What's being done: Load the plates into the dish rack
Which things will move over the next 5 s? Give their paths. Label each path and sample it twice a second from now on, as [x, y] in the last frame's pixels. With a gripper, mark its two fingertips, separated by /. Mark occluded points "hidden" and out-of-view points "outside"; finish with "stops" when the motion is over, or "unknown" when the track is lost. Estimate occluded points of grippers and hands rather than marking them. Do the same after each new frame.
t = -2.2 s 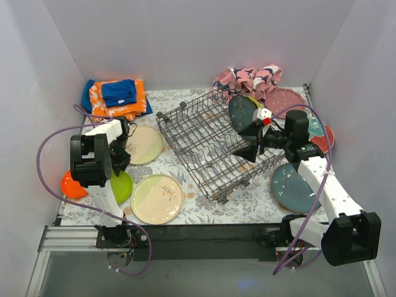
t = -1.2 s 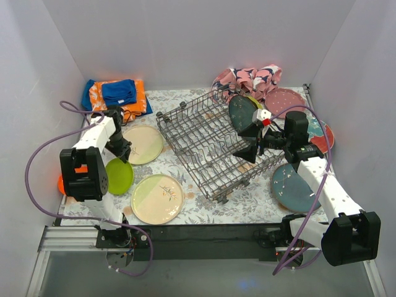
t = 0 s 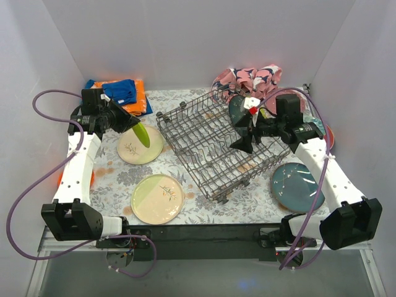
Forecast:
small lime green plate: [139, 132] [171, 115] [194, 114] [197, 113] [197, 113] [217, 114] [235, 117] [237, 123] [237, 125] stops
robot's left gripper: [139, 121]/[140, 120] [169, 103]/[169, 101] [189, 104]/[189, 102] [189, 104]/[190, 103] [187, 110]/[191, 99] [161, 117]/[172, 103] [125, 148]/[147, 140] [120, 148]/[143, 141] stops
robot's right gripper: [229, 145]/[234, 126] [208, 141]/[214, 120] [198, 131]/[211, 111] [199, 119]/[202, 116] [205, 117]/[205, 116] [233, 111]/[233, 111] [247, 117]/[247, 117] [248, 122]/[248, 122] [246, 126]/[247, 126] [243, 127]/[247, 124] [243, 120]/[249, 115]

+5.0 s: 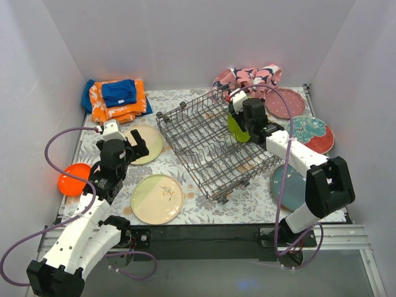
small orange plate: [74, 179] [74, 179] [74, 179] [74, 179] [74, 179] [74, 179] [74, 180] [73, 184] [81, 179] [92, 170] [104, 158]
robot's left gripper: [121, 147]/[144, 140] [124, 149]/[146, 141] [114, 157]/[133, 143] [95, 169]/[111, 156] [88, 170]/[102, 159] [84, 174]/[93, 166] [86, 172]/[91, 167] [86, 172]/[88, 170] [90, 170]/[91, 168] [98, 159]/[99, 157] [101, 145]/[102, 143]
robot's right gripper: [243, 120]/[249, 116] [237, 123]/[249, 110] [230, 153]/[236, 138] [231, 154]/[237, 139] [234, 154]/[240, 141] [235, 153]/[241, 140] stops

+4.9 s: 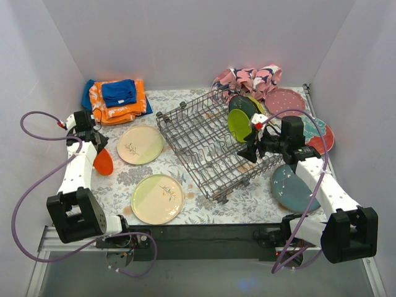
small orange plate: [101, 161] [112, 151] [126, 142] [137, 137] [141, 135] [142, 133] hidden [196, 110] [225, 123] [233, 121] [232, 127]
robot's left gripper: [101, 147]/[102, 146] [108, 138]/[109, 136] [121, 130]/[121, 128] [127, 128]/[127, 126] [129, 127]/[129, 125] [130, 130]/[130, 126] [126, 125]/[129, 107] [122, 119]/[134, 109] [130, 156]/[143, 146] stops
robot's right gripper: [237, 152]/[243, 139] [236, 153]/[241, 140] [193, 147]/[195, 129] [153, 165]/[157, 141] [143, 147]/[149, 135] [150, 133]/[150, 132] [154, 126]/[155, 125] [205, 108]/[205, 107] [236, 124]/[237, 123] [243, 121]/[244, 120] [239, 127]/[240, 126]

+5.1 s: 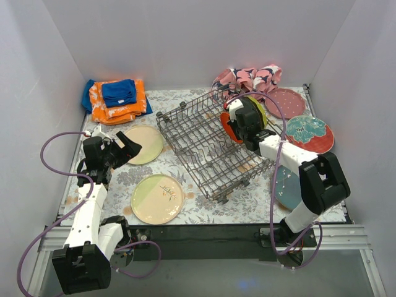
robot's left gripper: [127, 155]/[141, 146] [127, 155]/[141, 146] [127, 156]/[141, 146] [127, 162]/[141, 151] [131, 167]/[142, 156] [134, 170]/[145, 159] [128, 166]/[137, 155] [127, 165]/[131, 160] [126, 163]/[127, 162] stops
robot's right gripper: [239, 128]/[240, 127] [237, 129]/[240, 128] [236, 123]/[243, 118] [233, 139]/[245, 120] [230, 161]/[235, 142] [230, 162]/[235, 143] [231, 162]/[236, 143] [230, 162]/[236, 144] [223, 167]/[226, 148] [186, 171]/[182, 150] [158, 177]/[152, 157]

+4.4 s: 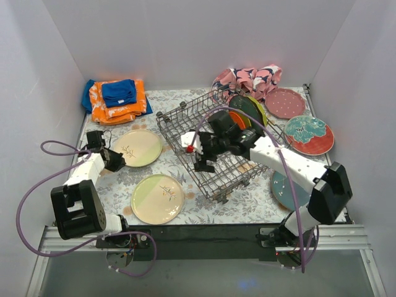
cream and green plate with twig motif: [138, 148] [139, 148] [140, 148] [140, 148] [140, 148] [138, 150] [133, 150] [128, 139] [134, 127] [160, 124] [182, 128]
robot's left gripper: [124, 164]/[125, 163] [126, 165]/[127, 164] [127, 164]/[128, 163] [127, 163]/[128, 162] [119, 171]/[123, 154] [121, 171]/[125, 156] [118, 158]/[119, 155] [112, 149]/[113, 146] [113, 132]/[113, 130] [138, 120]/[138, 119] [166, 124]/[166, 123]
robot's right gripper: [194, 170]/[191, 148] [162, 179]/[157, 159] [149, 171]/[146, 152] [146, 164]/[145, 158] [143, 162]/[143, 159] [142, 163]/[142, 160] [136, 164]/[136, 161] [131, 177]/[132, 157] [161, 147]/[163, 124] [195, 124]/[205, 113] [206, 127]/[214, 125]

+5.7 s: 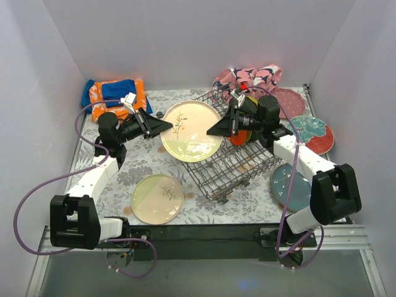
cream and green plate with twig motif: [191, 131] [203, 124] [225, 113] [234, 113] [232, 122] [230, 123] [230, 126] [230, 126] [232, 126] stops
robot's left gripper: [172, 126]/[173, 125] [172, 128]/[175, 124] [142, 127]/[158, 123] [127, 147]/[147, 140] [126, 147]/[146, 140] [126, 147]/[146, 140] [126, 146]/[146, 140] [126, 146]/[146, 140] [126, 147]/[147, 140] [130, 148]/[149, 142] [131, 148]/[151, 143]
robot's right gripper: [206, 132]/[207, 132] [213, 128]/[213, 129] [238, 113]/[239, 113] [241, 115]/[243, 114] [237, 119]/[240, 118] [236, 120]/[238, 119] [234, 123]/[237, 121] [230, 121]/[235, 118] [229, 115]/[239, 107] [234, 112]/[247, 100] [264, 114]/[280, 106]

